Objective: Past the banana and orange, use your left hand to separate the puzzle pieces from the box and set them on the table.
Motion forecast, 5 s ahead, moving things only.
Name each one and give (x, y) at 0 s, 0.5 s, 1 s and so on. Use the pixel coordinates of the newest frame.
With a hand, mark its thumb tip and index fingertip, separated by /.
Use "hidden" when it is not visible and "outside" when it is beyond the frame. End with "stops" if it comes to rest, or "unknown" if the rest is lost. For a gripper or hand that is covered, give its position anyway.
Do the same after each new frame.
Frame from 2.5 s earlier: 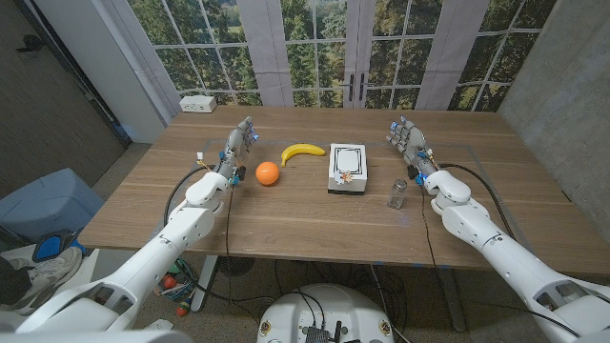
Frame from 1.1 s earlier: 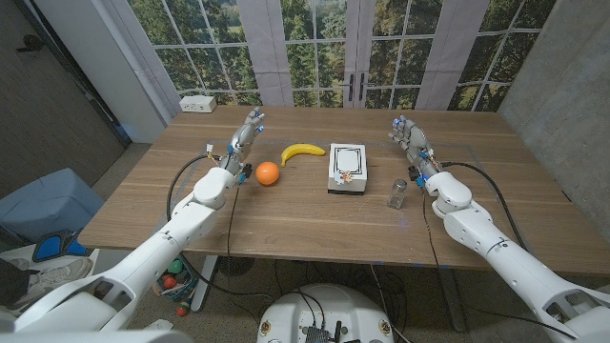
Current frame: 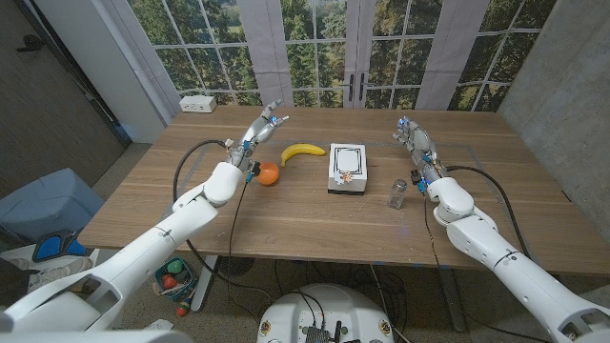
left robot hand: (288, 117)/(280, 101) (299, 120)/(292, 100) (309, 123)/(304, 98) (316, 126)/(312, 99) (321, 131)/(318, 102) (324, 140)/(323, 107) (328, 150)/(332, 116) (332, 157)/(337, 127) (332, 165)/(340, 138) (334, 170)/(339, 152) (337, 173)/(336, 157)
right robot hand: (394, 135)/(400, 121) (398, 137)/(405, 123) (402, 139)/(410, 124) (405, 140)/(412, 125) (405, 140)/(414, 126) (407, 142)/(416, 129) (410, 145)/(418, 131) (414, 149)/(423, 134) (417, 152)/(427, 137) (419, 153)/(429, 140) (420, 154)/(429, 142)

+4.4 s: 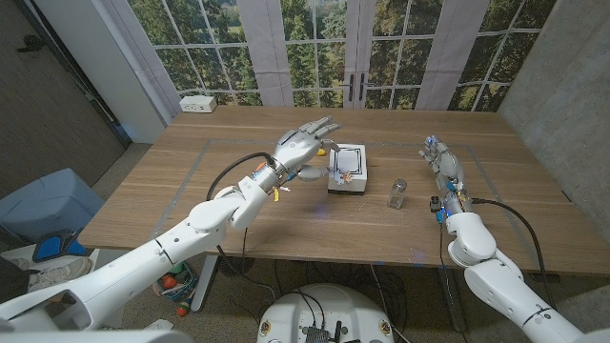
left robot hand: (334, 170)/(339, 151) (336, 172)/(335, 156) (338, 176)/(338, 161) (339, 178)/(338, 165) (338, 181)/(338, 168) (336, 184)/(338, 171) stops

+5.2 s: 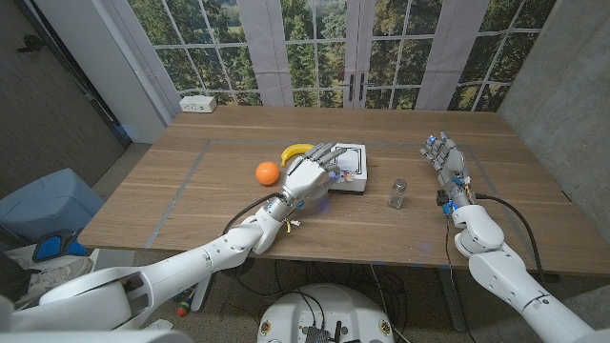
pale blue puzzle piece: (339, 177) (341, 173) (341, 170) (341, 167) (340, 159) (339, 149) (337, 139) (338, 132) (340, 127) (346, 127) (350, 129)
orange patterned puzzle piece: (348, 176) (349, 172) (349, 170) (350, 167) (349, 160) (348, 150) (347, 138) (347, 130) (351, 126) (356, 125) (359, 128)
left robot hand: (337, 179)/(338, 173) (339, 175)/(339, 171) (339, 172)/(340, 168) (339, 168)/(340, 165) (339, 160)/(340, 156) (338, 150)/(339, 147) (336, 140)/(335, 136) (336, 133)/(335, 129) (338, 129)/(339, 126) (343, 129)/(344, 125) (346, 130)/(347, 127)
right robot hand: (420, 151)/(430, 140) (421, 150)/(430, 139) (421, 149)/(430, 138) (421, 149)/(430, 137) (422, 149)/(430, 136) (422, 147)/(429, 134) (421, 140)/(427, 128) (417, 131)/(425, 121) (412, 132)/(421, 118) (408, 134)/(415, 118) (401, 134)/(406, 117)

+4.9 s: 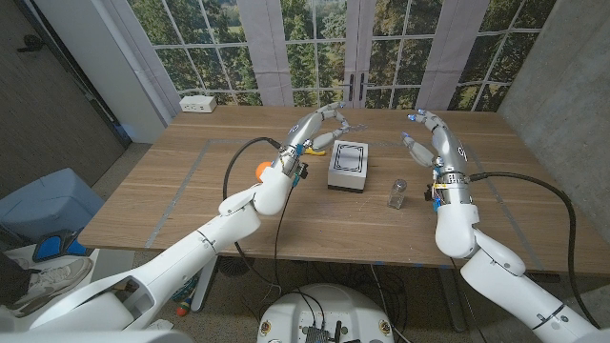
orange patterned puzzle piece: (358, 128) (362, 129) (363, 129) (364, 129) (366, 130) (368, 131) (370, 130) (373, 129) (376, 127) (379, 124) (382, 125)
right robot hand: (402, 134)/(409, 117) (393, 132)/(396, 117) (384, 131)/(385, 116) (377, 132)/(377, 118) (372, 132)/(372, 120) (370, 132)/(370, 124) (372, 131)/(371, 127) (375, 130)/(374, 126) (379, 128)/(377, 124) (383, 126)/(379, 121) (384, 127)/(382, 123)

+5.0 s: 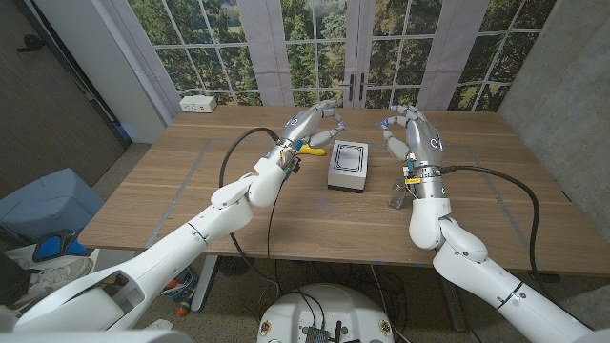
pale blue puzzle piece: (342, 130) (333, 131) (327, 137) (322, 142) (317, 146) (312, 149) (309, 162) (306, 174) stops
orange patterned puzzle piece: (382, 125) (382, 130) (384, 136) (385, 141) (387, 148) (389, 154) (383, 157) (378, 161) stops
left robot hand: (340, 131)/(341, 128) (331, 132)/(332, 130) (325, 138)/(326, 134) (320, 143)/(321, 139) (316, 147)/(316, 142) (313, 150)/(313, 145) (315, 152)/(314, 143) (316, 153)/(315, 142) (321, 148)/(318, 123) (317, 139)/(312, 111) (312, 131)/(299, 104)
right robot hand: (384, 127)/(382, 123) (384, 131)/(383, 128) (386, 137)/(386, 134) (388, 143)/(388, 140) (390, 149)/(390, 145) (391, 154)/(392, 149) (388, 154)/(390, 148) (385, 153)/(388, 146) (382, 146)/(389, 137) (382, 138)/(393, 127) (386, 130)/(396, 121)

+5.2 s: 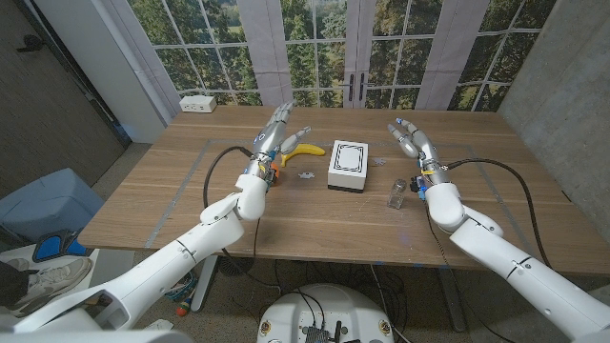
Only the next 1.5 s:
left robot hand: (310, 128)/(293, 103) (303, 123)/(287, 105) (292, 117)/(285, 109) (287, 118)/(283, 112)
right robot hand: (389, 126)/(396, 120) (402, 126)/(403, 118) (407, 132)/(412, 117) (412, 132)/(418, 117)

